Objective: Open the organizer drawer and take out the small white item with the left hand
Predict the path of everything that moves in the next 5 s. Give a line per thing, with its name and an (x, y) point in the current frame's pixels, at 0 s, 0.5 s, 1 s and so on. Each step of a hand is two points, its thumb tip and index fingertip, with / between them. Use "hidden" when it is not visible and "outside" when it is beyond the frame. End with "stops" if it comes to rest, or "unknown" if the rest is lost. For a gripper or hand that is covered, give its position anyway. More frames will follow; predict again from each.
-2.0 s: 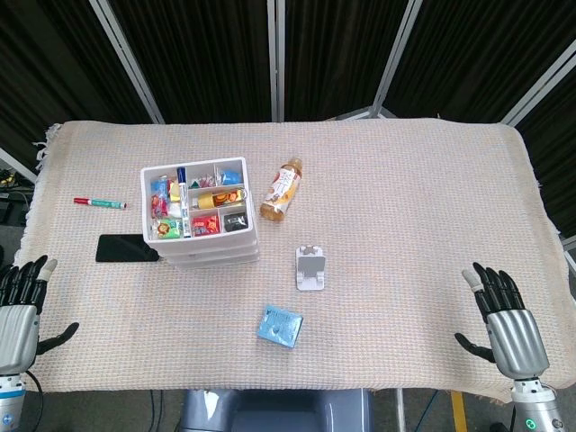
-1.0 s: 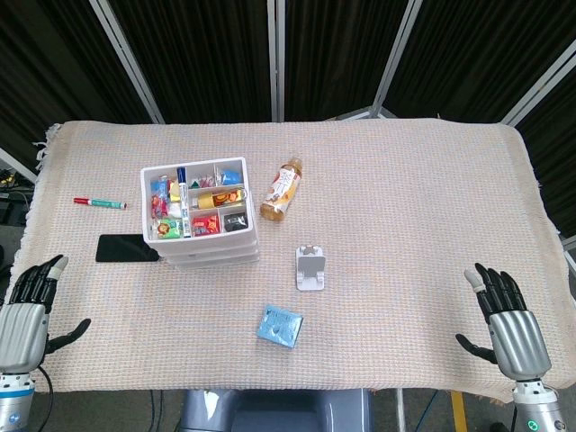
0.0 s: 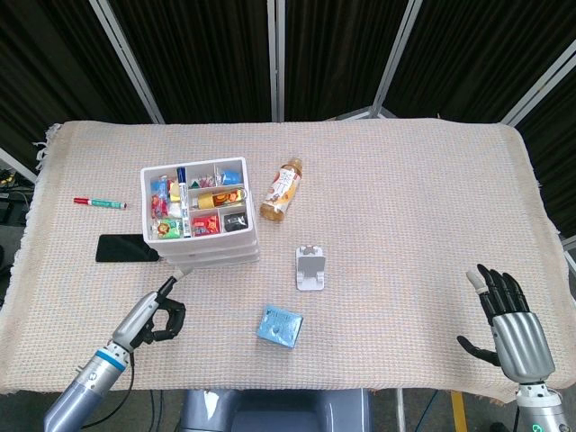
left robot hand: (173, 334)/(189, 269) (189, 317)/(199, 256) (198, 310)/(207, 250) (206, 307)/(215, 248) (212, 304)/(220, 246) (212, 305)/(222, 248) (210, 310)/(222, 253) (204, 315)/(219, 257) (188, 324)/(204, 263) (167, 332)/(188, 270) (150, 311)/(160, 253)
right robot hand: (459, 337)/(469, 274) (459, 339)/(470, 274) (459, 340)/(470, 275) (457, 341)/(468, 276) (456, 342)/(466, 277) (455, 342)/(465, 277) (455, 342)/(464, 277) (455, 343)/(464, 277) (454, 343)/(463, 278) (452, 345)/(459, 280) (451, 346)/(457, 281)

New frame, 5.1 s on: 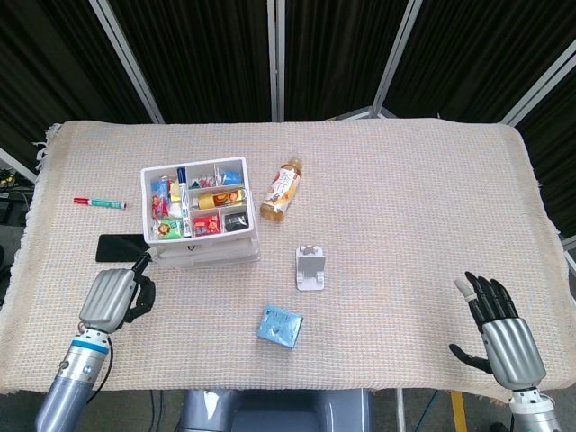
clear plastic organizer drawer: (202, 227) (202, 229) (203, 236) (206, 250) (207, 260) stops
small white item with black loop: (203, 243) (204, 244) (206, 250) (207, 261) (209, 269) (210, 273) stops
left robot hand: (148, 308)/(157, 251) (159, 308)/(177, 257) (162, 313)/(181, 267) (162, 326)/(184, 282) (160, 337)/(184, 291) (156, 327)/(175, 276) (159, 296)/(168, 242) (177, 285)/(192, 240) (189, 283)/(205, 251) (198, 285)/(213, 260) (205, 282)/(216, 267)
right robot hand: (451, 346)/(457, 281) (450, 346)/(456, 282) (450, 346)/(456, 282) (449, 346)/(454, 282) (449, 347)/(454, 283) (448, 347)/(454, 283) (449, 347)/(456, 282) (453, 345)/(462, 280) (456, 343)/(466, 279) stops

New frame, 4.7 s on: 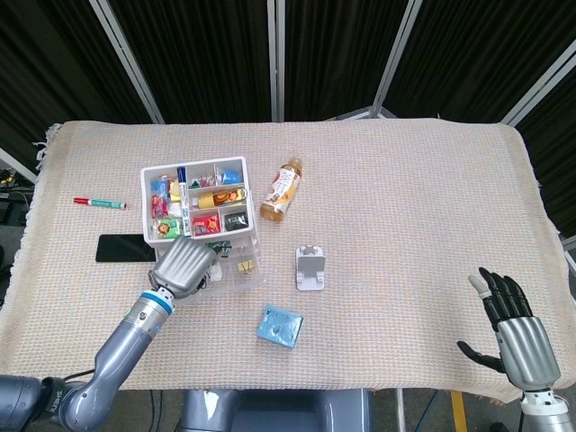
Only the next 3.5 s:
small white item with black loop: (212, 274) (212, 274) (213, 273) (207, 270) (170, 269) (145, 281) (176, 299) (195, 320)
left robot hand: (203, 284)/(215, 265) (206, 281)/(216, 269) (208, 280)/(216, 267) (198, 276)/(206, 262) (161, 275)/(168, 261) (137, 284)/(143, 272) (137, 289)/(145, 265) (119, 306)/(122, 253)

